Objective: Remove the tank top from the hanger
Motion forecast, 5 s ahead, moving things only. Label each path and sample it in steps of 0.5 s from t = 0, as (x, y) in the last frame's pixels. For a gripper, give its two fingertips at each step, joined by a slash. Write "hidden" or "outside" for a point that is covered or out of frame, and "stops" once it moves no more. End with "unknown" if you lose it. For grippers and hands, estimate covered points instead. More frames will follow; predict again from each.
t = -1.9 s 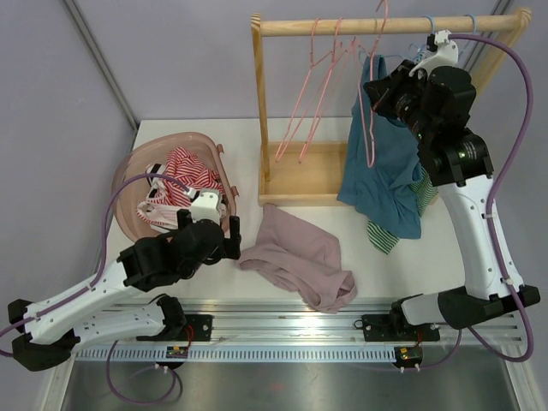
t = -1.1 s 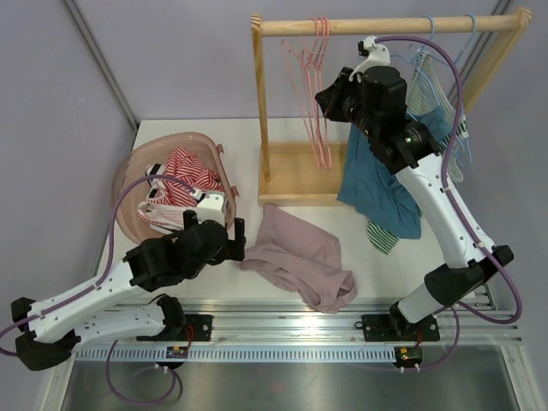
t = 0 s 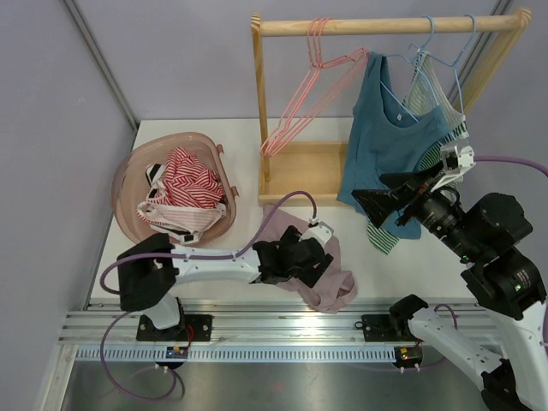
mauve tank top: (300, 259) (312, 259) (281, 244) (227, 204) (168, 172) (165, 179) (164, 184) stops
blue wire hanger: (415, 90) (415, 90) (415, 90) (415, 90) (415, 90) (415, 90) (415, 90) (415, 90) (415, 90) (410, 89) (397, 87)
robot's left gripper: (291, 251)/(315, 270) (313, 269)/(314, 269) (290, 249)/(291, 249) (219, 187)/(220, 187) (153, 140)/(154, 140) (119, 151)/(149, 135) (146, 166)/(179, 154) (173, 217)/(204, 214) (184, 217)/(213, 218) stops
robot's right gripper: (354, 189)/(380, 175) (368, 219)/(390, 197) (373, 225)/(394, 201) (373, 225)/(395, 201) (370, 223)/(391, 199) (363, 208)/(387, 191) (388, 165)/(425, 167) (393, 138)/(437, 137) (400, 90)/(443, 86) (394, 96)/(414, 92) (394, 95)/(394, 95)

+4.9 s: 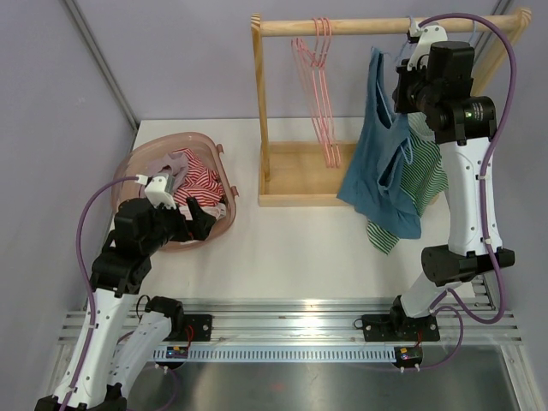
blue tank top: (379, 159) (378, 155) (378, 151) (366, 221) (350, 241) (342, 241) (338, 240) (315, 246) (314, 264) stops
blue wire hanger: (397, 88) (396, 83) (407, 92) (377, 188) (351, 224) (346, 227) (348, 230) (340, 237) (346, 188) (386, 164) (420, 160)
robot's left gripper: (187, 216)/(215, 217) (187, 216)/(215, 218) (186, 216)/(215, 218) (189, 205)/(217, 208) (212, 201)/(238, 208) (258, 204)/(289, 220) (272, 198)/(276, 199) (230, 184)/(230, 184) (257, 214)/(257, 214) (267, 239)/(267, 239) (235, 235)/(235, 235)
robot's right gripper: (396, 95)/(396, 95) (394, 88)/(394, 88) (404, 96)/(404, 96) (391, 187)/(391, 187) (349, 239)/(349, 239) (349, 238)/(349, 238) (352, 242)/(352, 242) (350, 253)/(350, 253) (346, 229)/(346, 229) (373, 180)/(373, 180) (403, 187)/(403, 187)

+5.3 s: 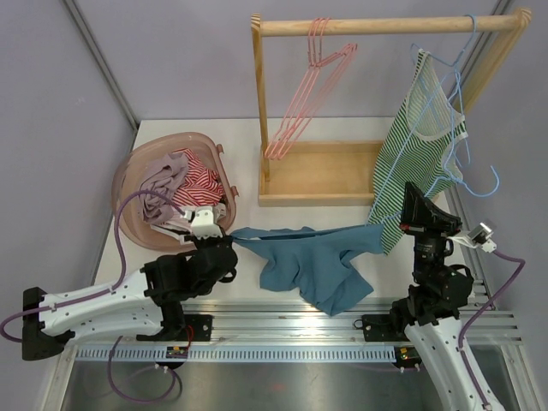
blue tank top: (314, 264) (310, 267) (308, 269) (307, 269) (306, 269) (306, 269) (306, 269) (306, 269) (311, 269) (303, 269) (262, 236)
blue wire hanger: (426, 159) (423, 143) (415, 134) (389, 110) (360, 92) (331, 92) (329, 92) (324, 90) stops
robot's left gripper: (229, 236)/(229, 236) (252, 246)/(252, 246) (238, 234)/(267, 241) (212, 232)/(246, 239) (201, 234)/(234, 243) (202, 235)/(234, 245) (222, 235)/(253, 246) (273, 243)/(300, 260) (286, 261)/(309, 279) (303, 269)/(303, 270) (268, 228)/(269, 229)
robot's right gripper: (410, 182)/(410, 182) (402, 158)/(402, 158) (403, 153)/(403, 153) (389, 119)/(389, 119) (357, 93)/(357, 93) (324, 98)/(324, 98) (321, 105)/(336, 104) (350, 153)/(386, 148) (344, 224)/(362, 202) (353, 234)/(367, 207) (358, 233)/(373, 204)

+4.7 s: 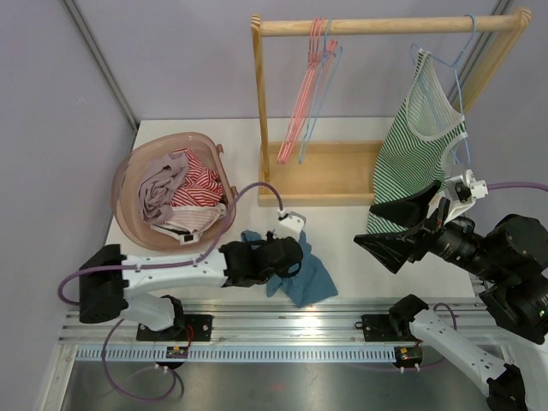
blue tank top: (293, 269) (233, 206) (188, 179) (195, 191) stops
green-and-white striped tank top: (416, 156) (416, 156) (416, 156) (416, 156) (416, 156) (416, 156) (414, 156) (408, 157) (405, 156) (399, 159) (387, 200)
blue wire hanger: (447, 89) (447, 89) (447, 89) (447, 89) (447, 89) (447, 89) (446, 89) (442, 89) (433, 90) (423, 103) (390, 183)
robot's left gripper: (286, 255)/(287, 255) (229, 195)/(230, 195) (169, 146)/(170, 146) (153, 162)/(186, 153) (178, 216)/(209, 216) (186, 220)/(215, 223) (187, 220)/(216, 224) (191, 221)/(220, 226) (192, 222)/(221, 227) (189, 222)/(218, 227) (179, 203)/(210, 208)
robot's right gripper: (356, 234)/(370, 206) (364, 232)/(379, 203) (363, 223)/(381, 196) (367, 166)/(402, 164) (402, 130)/(448, 134) (436, 86)/(482, 89) (427, 99)/(450, 100) (433, 96)/(439, 96) (432, 90)/(432, 90) (426, 106)/(426, 106) (385, 194)/(385, 194)

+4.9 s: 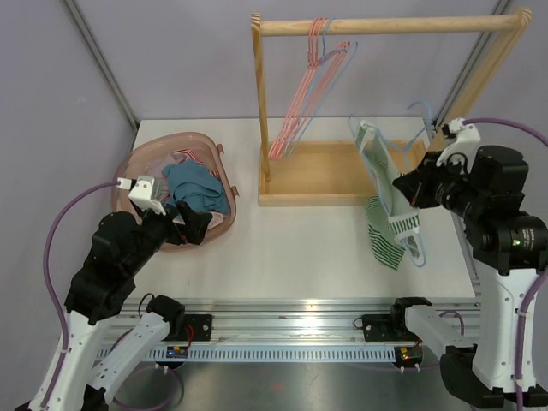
green-and-white striped tank top: (390, 197) (359, 226) (335, 243) (323, 241) (311, 242) (297, 248) (305, 275) (301, 279) stops
blue wire hanger: (395, 178) (355, 216) (328, 236) (322, 229) (316, 230) (318, 240) (323, 183) (394, 166) (375, 120) (367, 86) (350, 88)
robot's left gripper: (180, 208)/(211, 213) (192, 193)/(221, 199) (229, 204)/(259, 216) (250, 206)/(261, 209) (237, 205)/(237, 205) (229, 203)/(229, 203) (271, 242)/(271, 243) (242, 238)/(251, 240) (228, 229)/(259, 240) (217, 233)/(246, 244) (215, 236)/(245, 248)
robot's right gripper: (395, 181)/(395, 181) (354, 246)/(354, 246) (328, 235)/(328, 235) (315, 234)/(315, 234) (321, 240)/(321, 240) (336, 249)/(336, 249) (320, 209)/(320, 209) (394, 184)/(394, 184) (374, 125)/(374, 125) (366, 86)/(366, 86) (339, 94)/(339, 94)

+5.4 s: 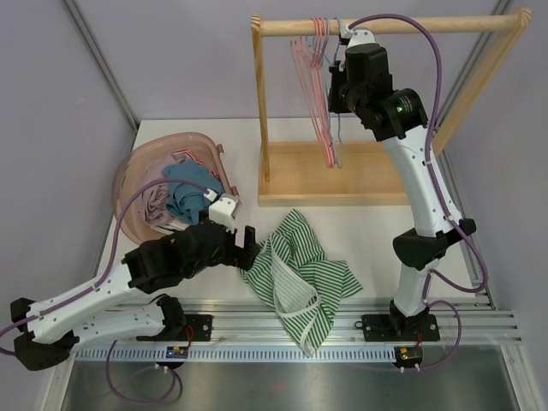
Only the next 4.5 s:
green-and-white striped tank top: (300, 279) (300, 279) (302, 279) (311, 279) (284, 269) (230, 208) (190, 186) (179, 181) stops
blue wire hanger: (337, 92) (333, 92) (331, 91) (326, 89) stops
robot's left gripper: (229, 236)/(259, 248) (255, 245)/(282, 259) (279, 265)/(304, 282) (295, 276)/(295, 276) (270, 259)/(270, 259) (211, 205)/(211, 205) (149, 152)/(150, 151) (176, 181)/(176, 181) (170, 185)/(181, 180) (133, 171)/(165, 157)
robot's right gripper: (332, 97)/(332, 97) (339, 119)/(376, 116) (356, 194)/(385, 178) (359, 233)/(377, 204) (365, 242)/(383, 212) (365, 240)/(384, 210) (362, 235)/(380, 205) (350, 238)/(366, 209) (358, 234)/(378, 210) (386, 210)/(419, 205)

